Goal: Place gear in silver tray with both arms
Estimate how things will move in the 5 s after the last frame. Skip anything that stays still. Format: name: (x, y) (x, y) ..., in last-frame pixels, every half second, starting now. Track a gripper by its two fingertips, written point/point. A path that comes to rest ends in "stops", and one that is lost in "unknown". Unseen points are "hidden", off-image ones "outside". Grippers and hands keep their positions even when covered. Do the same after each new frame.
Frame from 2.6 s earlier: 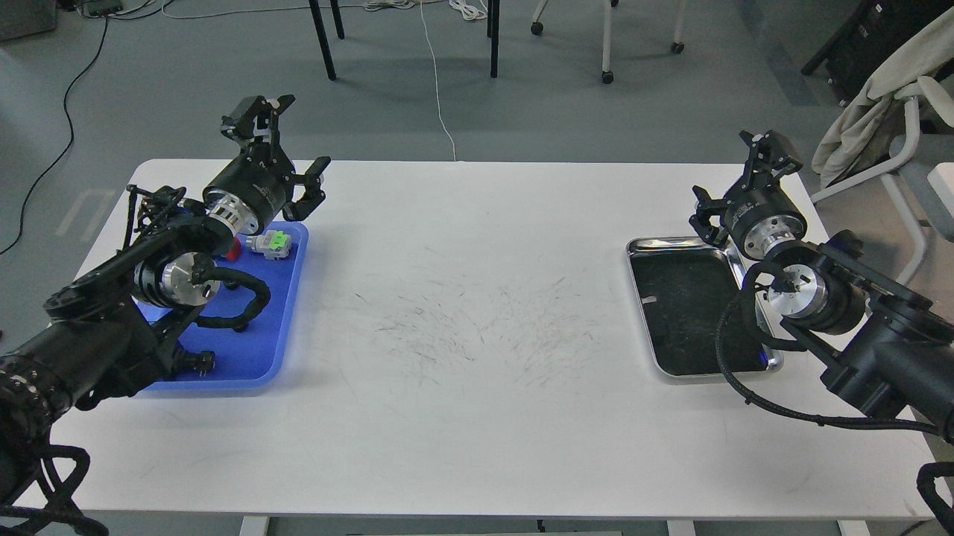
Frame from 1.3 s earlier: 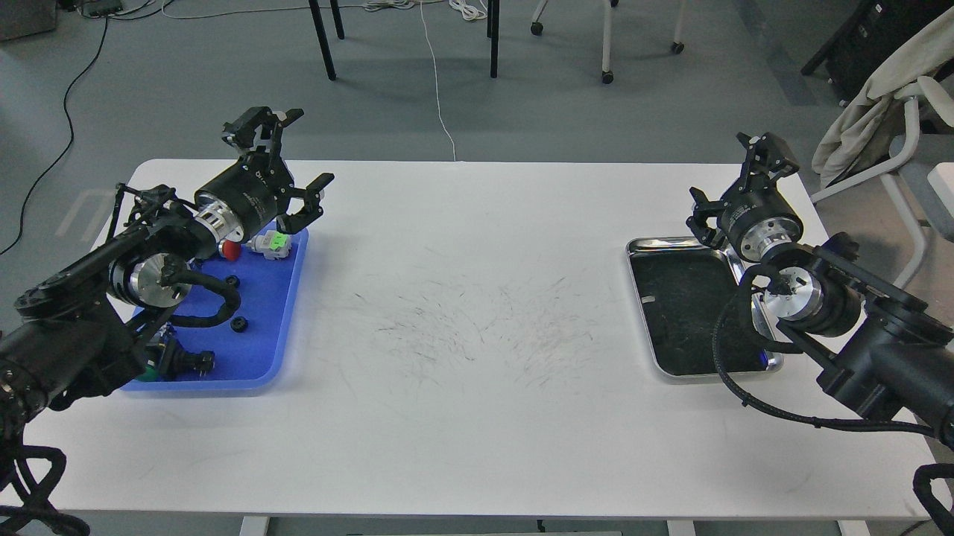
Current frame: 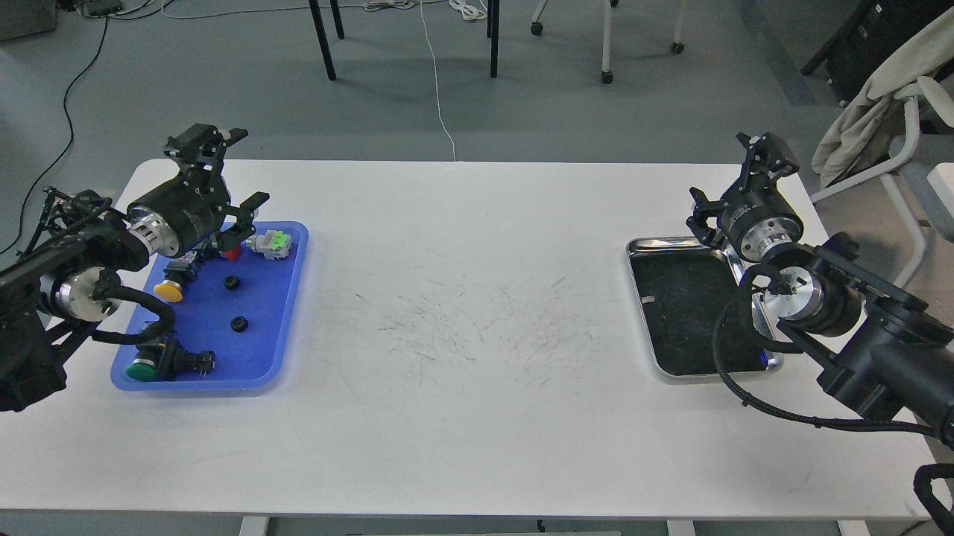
robot's left gripper: (241, 135)/(264, 193) (229, 126)/(247, 185) (257, 153)/(236, 195) (234, 153)/(206, 184) (261, 216)/(223, 233) (293, 239)/(254, 251) (296, 257)/(255, 259) (263, 269)/(220, 257) (263, 275)/(223, 262) (254, 283)/(218, 270) (251, 281)/(218, 269)
robot's right gripper: (744, 138)/(700, 187) (744, 138)/(700, 187) (744, 139)/(700, 188) (747, 134)/(702, 183) (767, 120)/(719, 169) (797, 81)/(744, 135) (811, 70)/(755, 125) stops

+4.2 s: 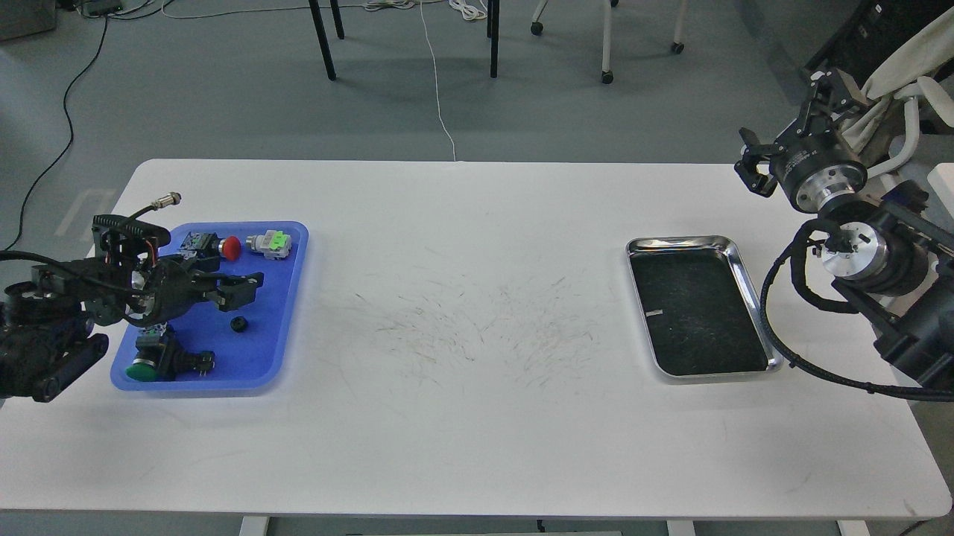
small black gear: hidden hidden (246, 284) (249, 285) (227, 276) (251, 209) (337, 161) (469, 218) (507, 254) (520, 278) (547, 318)
robot's left gripper: (263, 276)/(226, 264) (249, 285)/(213, 270) (251, 284)/(223, 273) (254, 287)/(241, 282) (234, 282)/(228, 280) (217, 217)/(212, 217) (343, 152)/(339, 152) (489, 206)/(485, 205) (504, 242)/(501, 242) (510, 272)/(508, 271) (546, 316)/(544, 314)
robot's right gripper: (806, 72)/(751, 127) (804, 73)/(750, 128) (804, 74)/(750, 129) (803, 78)/(750, 133) (798, 81)/(745, 136) (796, 82)/(744, 137) (801, 81)/(748, 136) (798, 81)/(746, 136) (799, 80)/(748, 136) (800, 81)/(749, 137) (794, 88)/(745, 144)

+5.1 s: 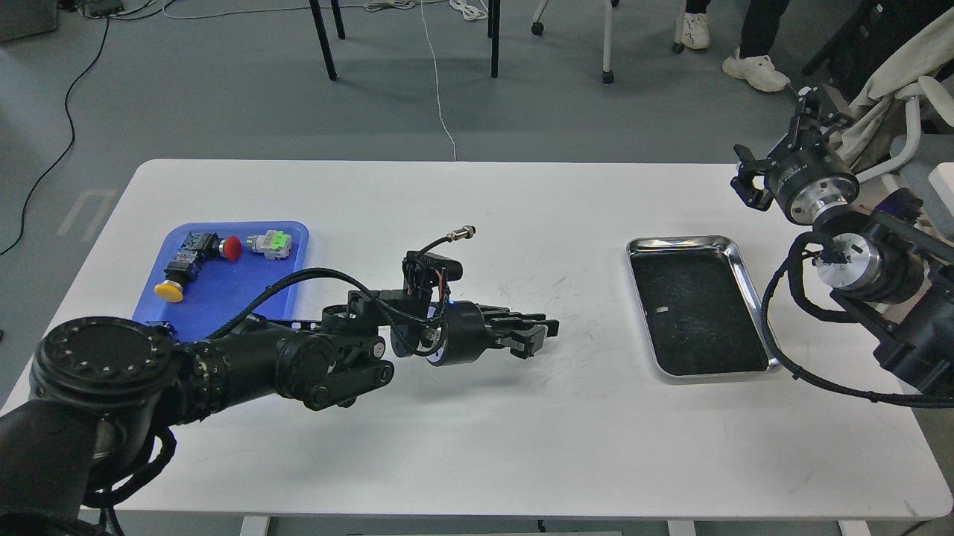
small black gear: (553, 328) (559, 335) (566, 342) (568, 359) (564, 355) (565, 356) (565, 356) (565, 356) (565, 356) (565, 356) hidden
robot's left gripper: (550, 322)/(548, 321) (562, 343)/(558, 341) (568, 347)/(557, 343) (576, 346)/(560, 340) (592, 280)/(566, 278) (444, 107)/(422, 134) (308, 36)/(321, 85) (222, 17)/(249, 75) (200, 19)/(228, 80) (191, 37)/(223, 99) (209, 53)/(242, 114)
robot's right gripper: (794, 88)/(745, 144) (794, 88)/(745, 143) (794, 88)/(746, 144) (794, 88)/(746, 144) (792, 96)/(748, 154) (741, 87)/(719, 148) (694, 105)/(697, 159) (627, 141)/(663, 169) (551, 232)/(597, 222) (529, 326)/(561, 288) (551, 359)/(575, 313)

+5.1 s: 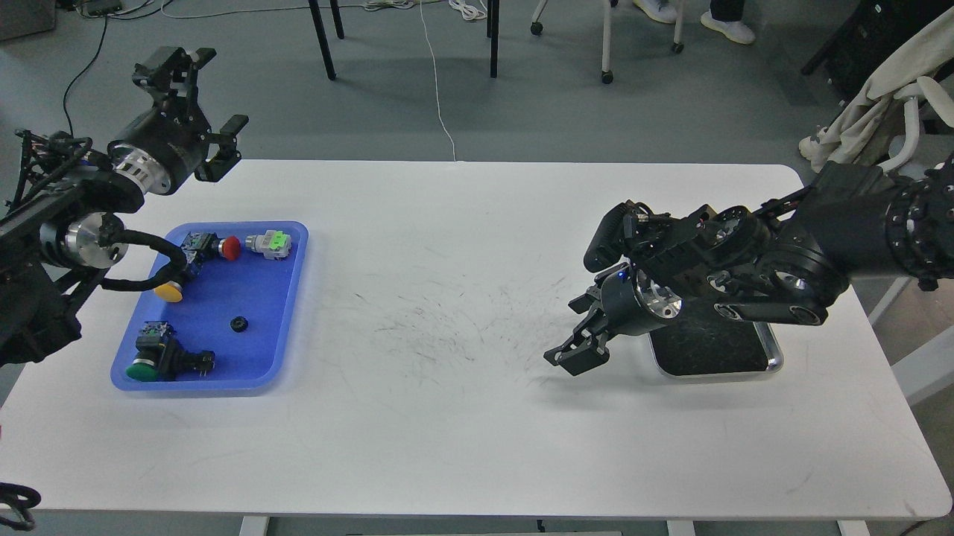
small black gear: hidden (565, 356) (565, 356) (565, 356) (565, 356) (565, 355) hidden hidden hidden hidden (675, 324)
robot's right gripper: (557, 362)/(579, 315) (558, 371)/(573, 332) (562, 381)/(574, 346) (562, 375)/(574, 342) (560, 372)/(569, 349) (568, 367)/(573, 352) (571, 356)/(573, 348) (573, 344)/(575, 338) (619, 247)/(622, 243) (694, 253)/(699, 249) (716, 280)/(720, 276)

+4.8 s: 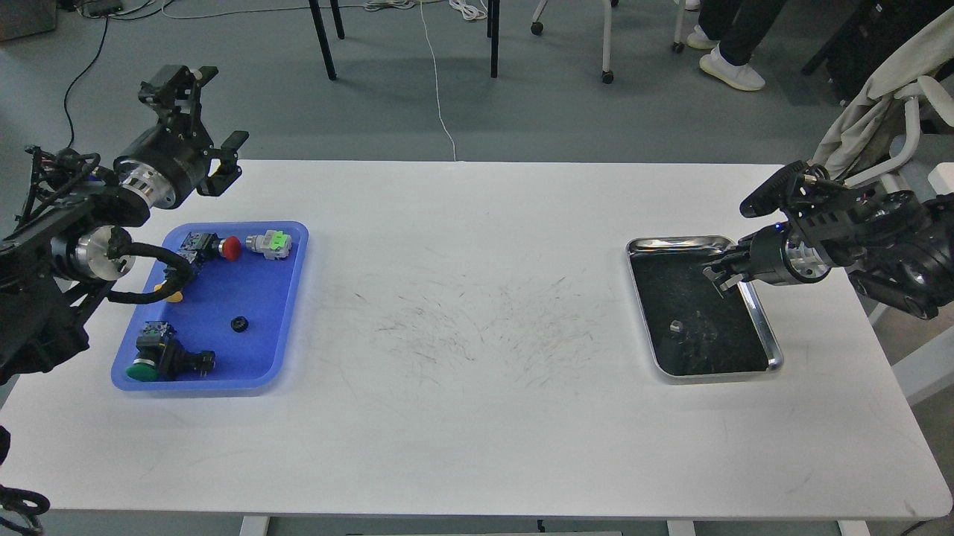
small black gear: (675, 326) (675, 320) (663, 314) (666, 295) (669, 281) stops
robot's left gripper: (213, 72)/(244, 130) (211, 77)/(242, 135) (210, 77)/(241, 135) (209, 83)/(236, 143) (193, 58)/(214, 124) (254, 115)/(255, 170) (270, 211)/(243, 240) (287, 282)/(252, 284) (263, 307)/(229, 297) (257, 316)/(228, 306) (252, 323)/(229, 314)
robot's right gripper: (708, 272)/(713, 268) (705, 284)/(711, 279) (680, 278)/(700, 262) (670, 242)/(700, 223) (696, 171)/(737, 165) (721, 127)/(756, 145) (745, 110)/(766, 144) (753, 113)/(768, 151) (735, 111)/(748, 149) stops

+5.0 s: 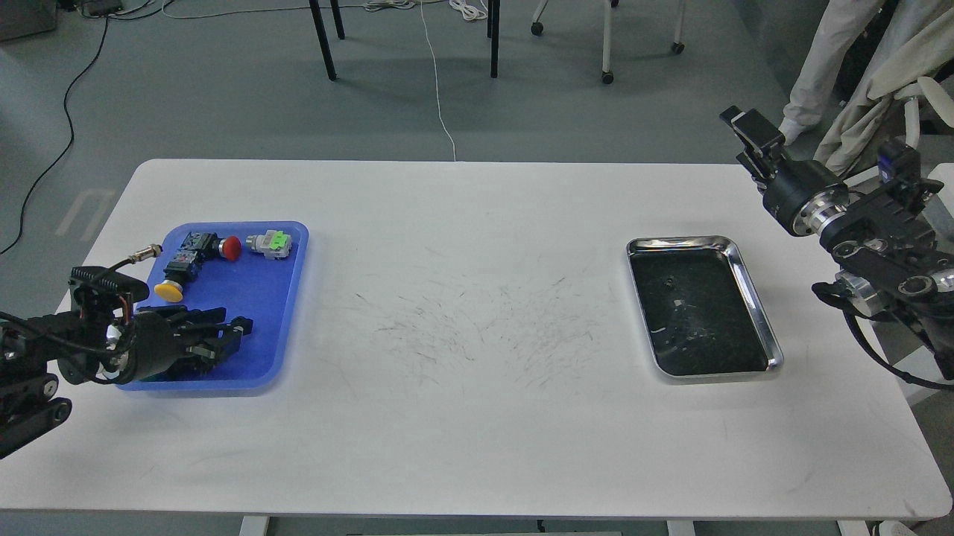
small black gear: (241, 325) (252, 328) (249, 326) (227, 308) (265, 233) (404, 250) (487, 296) (570, 342) (559, 353) stops
robot's left gripper: (252, 323)/(229, 314) (259, 327)/(238, 318) (255, 329)/(245, 325) (230, 307)/(225, 306) (271, 228)/(268, 227) (402, 243)/(402, 243) (512, 311)/(512, 310) (589, 347)/(589, 346) (557, 352)/(557, 351) (558, 355)/(552, 351) (565, 354)/(552, 344)
robot's right gripper: (729, 116)/(743, 154) (730, 119)/(745, 158) (731, 125)/(745, 163) (732, 130)/(747, 167) (733, 132)/(748, 169) (732, 131)/(747, 168) (741, 104)/(756, 143) (753, 87)/(765, 128) (749, 84)/(762, 126) (747, 86)/(760, 127) (743, 89)/(756, 130)

